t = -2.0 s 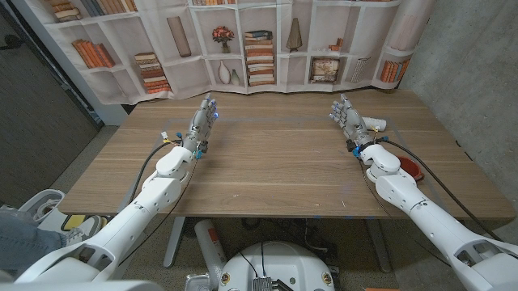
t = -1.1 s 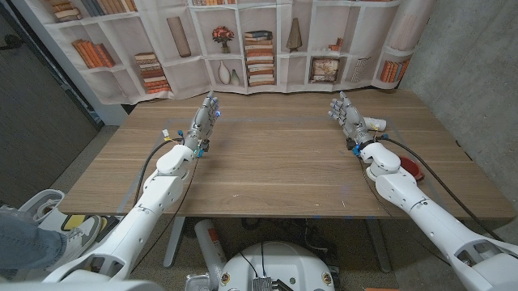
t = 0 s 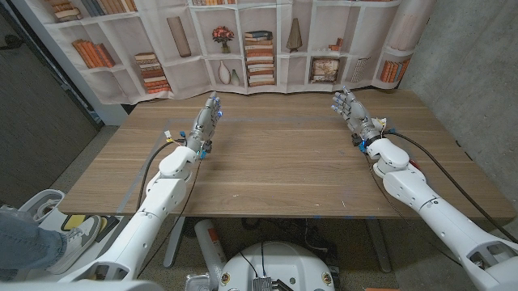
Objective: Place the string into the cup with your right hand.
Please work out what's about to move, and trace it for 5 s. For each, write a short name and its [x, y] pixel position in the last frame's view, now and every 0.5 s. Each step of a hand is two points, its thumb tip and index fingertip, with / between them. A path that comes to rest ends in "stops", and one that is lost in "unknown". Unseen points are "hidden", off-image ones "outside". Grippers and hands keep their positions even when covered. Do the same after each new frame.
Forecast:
right robot hand: [343, 98]/[344, 87] [344, 96]/[344, 86] [345, 95]/[345, 85] [346, 96]/[345, 86] [347, 96]/[345, 87] [349, 98]/[345, 89] [351, 100]/[346, 90] [352, 101]/[346, 91] [353, 101]/[346, 93] [354, 101]/[348, 94] [357, 101]/[351, 96]

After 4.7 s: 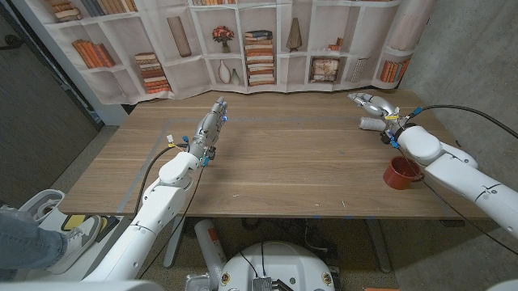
right robot hand: [355, 101]/[349, 95] [358, 101]/[353, 96] [359, 101]/[357, 96] [360, 101]/[361, 95] [361, 101]/[364, 95] [361, 104]/[364, 95] [360, 107]/[364, 95] [361, 109]/[365, 96] [363, 111]/[367, 97] [364, 113]/[367, 98] [363, 117]/[368, 99]

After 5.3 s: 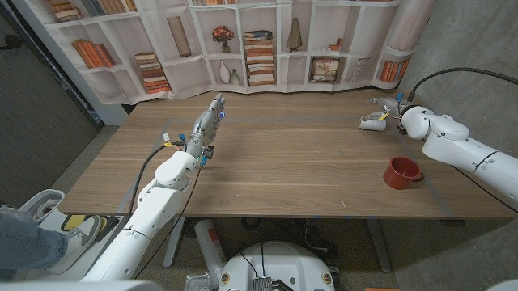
right robot hand: [362, 119]/[368, 100] [362, 120]/[367, 102] [363, 122]/[368, 104] [363, 124]/[369, 107] [365, 126]/[370, 109] [366, 127]/[371, 112] [367, 129]/[372, 114] [367, 130]/[372, 116] [367, 131]/[372, 116] [367, 128]/[374, 113] [367, 125]/[375, 111]

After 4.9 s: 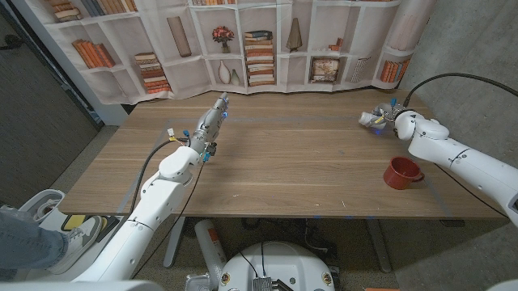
white string spool: [372, 120] [372, 116] [373, 114] [375, 113] [376, 112] [378, 111] [381, 110] [384, 108] [387, 109] [390, 111] [392, 114]
right robot hand: [367, 126]/[375, 112] [367, 121]/[376, 108] [368, 118]/[376, 106] [370, 116]/[379, 105] [372, 115]/[381, 104] [374, 113]/[383, 103] [377, 112]/[386, 102] [381, 112]/[388, 101] [385, 112]/[392, 102] [389, 113]/[395, 104] [391, 115]/[397, 107]

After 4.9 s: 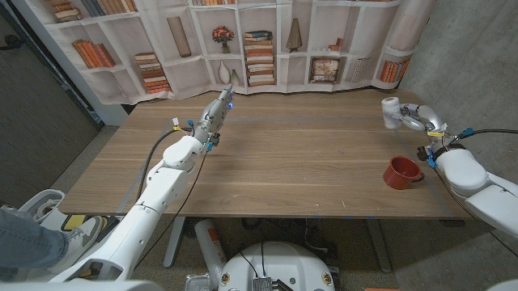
white string spool: [392, 113] [395, 116] [399, 120] [403, 123] [407, 127] [412, 131] [416, 136] [416, 141] [414, 145] [412, 148] [411, 152]
left robot hand: [224, 91]/[231, 84] [225, 91]/[231, 83] [226, 90]/[232, 82] [227, 89]/[233, 82] [227, 88]/[233, 81] [227, 89]/[234, 81] [228, 89]/[235, 82] [230, 88]/[238, 81] [233, 87]/[240, 80] [235, 86]/[242, 79] [237, 87]/[244, 80]
right robot hand: [390, 115]/[397, 107] [393, 117]/[401, 110] [397, 120]/[405, 114] [400, 122]/[409, 118] [404, 127]/[413, 123] [409, 131]/[418, 127] [413, 135]/[422, 133] [413, 140]/[423, 138] [411, 144]/[421, 143] [409, 147]/[419, 146] [408, 151]/[418, 150]

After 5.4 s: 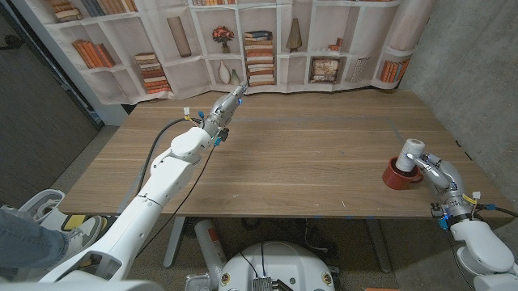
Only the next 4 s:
white string spool: [410, 155] [410, 155] [409, 155] [409, 155] [408, 155] [397, 170] stops
right robot hand: [407, 155]/[417, 154] [407, 156]/[417, 153] [407, 157]/[417, 153] [406, 157]/[417, 153] [405, 157]/[416, 152] [403, 157]/[405, 147] [402, 156]/[404, 146] [402, 152]/[404, 141] [403, 145]/[404, 134]

